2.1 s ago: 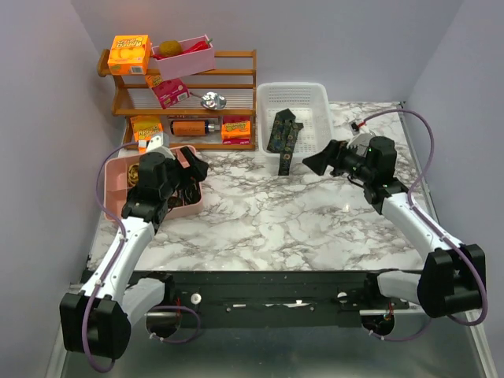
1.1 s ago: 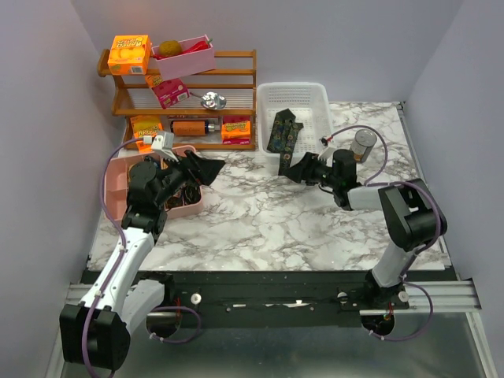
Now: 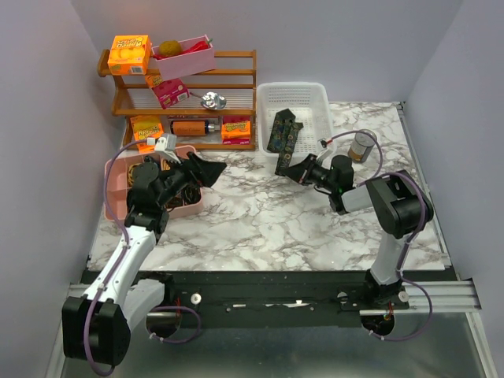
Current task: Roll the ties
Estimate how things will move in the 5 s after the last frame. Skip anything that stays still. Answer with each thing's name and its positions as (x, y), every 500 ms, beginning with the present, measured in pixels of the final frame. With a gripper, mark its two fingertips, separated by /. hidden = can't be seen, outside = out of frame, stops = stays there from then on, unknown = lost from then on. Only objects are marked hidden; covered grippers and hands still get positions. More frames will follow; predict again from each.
dark patterned necktie: (284, 138) (283, 139) (281, 140) (281, 140) (280, 137) (273, 142) (255, 163) (253, 175) (249, 178) (244, 192) (294, 196)
robot's left gripper: (208, 161)/(224, 162) (226, 171)/(241, 169) (255, 173)/(266, 174) (265, 173)/(268, 173) (265, 163)/(265, 163) (245, 142)/(245, 142) (205, 179)/(205, 179) (207, 196)/(207, 196) (200, 223)/(200, 223) (194, 245)/(194, 245) (239, 202)/(239, 202)
robot's right gripper: (282, 171)/(282, 171) (274, 175)/(274, 175) (268, 177)/(268, 177) (268, 176)/(268, 176) (270, 172)/(273, 174) (277, 161)/(289, 161) (268, 169)/(279, 175) (263, 164)/(270, 176) (260, 152)/(266, 164) (265, 157)/(265, 157) (319, 143)/(319, 143)

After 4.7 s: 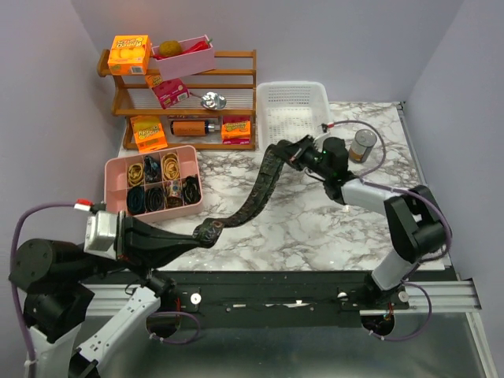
dark patterned necktie: (257, 198) (319, 195) (337, 204) (343, 211) (336, 209) (334, 209) (333, 209) (330, 209) stops
robot's left gripper: (201, 239)/(201, 239) (257, 186)/(257, 186) (301, 187)/(301, 187) (287, 181)/(287, 181) (274, 188)/(274, 188) (269, 182)/(269, 182) (261, 178)/(261, 178) (246, 181)/(246, 181) (244, 190)/(244, 190) (234, 201)/(235, 201) (197, 195)/(222, 196)
robot's right gripper: (275, 150)/(275, 150) (347, 153)/(347, 153) (381, 182)/(381, 182) (363, 185)/(370, 201) (347, 201)/(353, 217) (337, 207)/(347, 219) (311, 198)/(314, 198) (296, 215)/(296, 215) (306, 212)/(306, 212) (317, 213)/(317, 213) (317, 213)/(317, 213)

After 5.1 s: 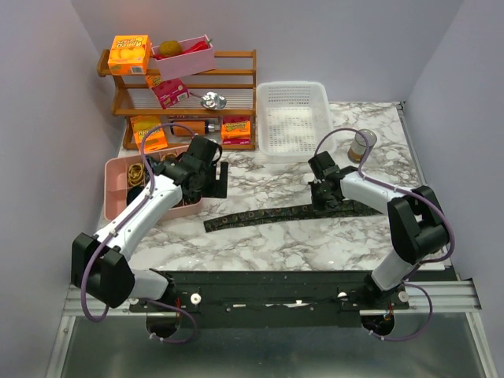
robot's left gripper: (198, 194)/(223, 195) (207, 213)/(229, 211) (204, 227)/(225, 222) (202, 228)/(221, 221) (201, 232)/(217, 225) (206, 231)/(216, 226) (209, 233)/(216, 228) (210, 233)/(216, 229) (212, 233)/(212, 233) (211, 229)/(211, 229) (209, 226)/(209, 226)
robot's right gripper: (317, 213)/(317, 213) (289, 205)/(289, 205) (257, 219)/(257, 219) (260, 224)/(260, 224) (264, 227)/(264, 227) (252, 218)/(252, 218) (233, 225)/(233, 225) (232, 231)/(232, 231) (232, 231)/(232, 231) (230, 229)/(230, 229) (227, 224)/(227, 224)

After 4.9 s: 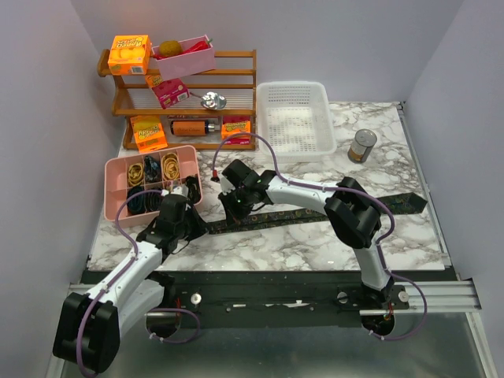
robot's left gripper: (210, 226)/(210, 226) (210, 223)/(210, 223) (213, 220)/(213, 220) (221, 217)/(221, 217) (220, 215)/(220, 215) (220, 214)/(220, 214) (224, 217)/(224, 217) (229, 218)/(233, 217) (228, 216)/(238, 214) (226, 216)/(236, 214) (229, 224)/(229, 224)
robot's right gripper: (227, 225)/(227, 225) (226, 227)/(226, 227) (223, 226)/(223, 226) (219, 225)/(219, 225) (217, 225)/(217, 225) (222, 224)/(222, 224) (231, 207)/(231, 207) (237, 208)/(237, 208) (237, 209)/(237, 209) (233, 213)/(233, 213) (230, 220)/(230, 220)

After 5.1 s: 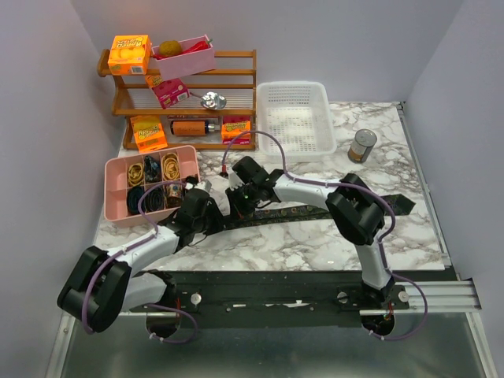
robot's left gripper: (229, 224)/(229, 224) (219, 220)/(227, 217) (208, 224)/(217, 220) (213, 219)/(222, 215) (219, 218)/(220, 218) (217, 218)/(217, 218) (214, 214)/(214, 214) (214, 215)/(214, 215) (214, 213)/(214, 213) (217, 211)/(217, 211) (223, 209)/(223, 209)

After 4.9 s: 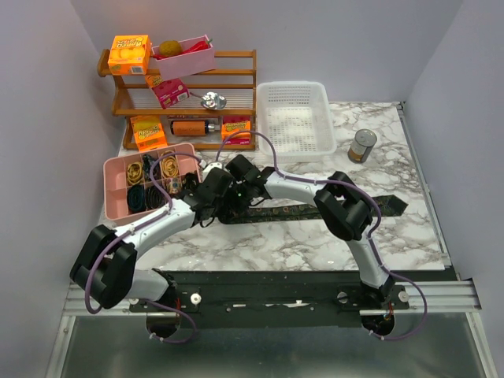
robot's left gripper: (222, 209)/(222, 209) (224, 210)/(224, 210) (223, 208)/(223, 208) (216, 208)/(216, 208) (204, 213)/(204, 213) (216, 213)/(216, 213) (221, 215)/(229, 216) (226, 215)/(236, 216) (228, 215)/(241, 214) (212, 210)/(230, 207) (204, 220)/(222, 214)
robot's right gripper: (225, 221)/(225, 221) (226, 220)/(226, 220) (226, 218)/(226, 218) (229, 212)/(229, 212) (244, 203)/(244, 203) (247, 206)/(247, 206) (250, 207)/(250, 207) (250, 208)/(250, 208) (250, 208)/(250, 208) (243, 208)/(243, 208) (229, 211)/(229, 211)

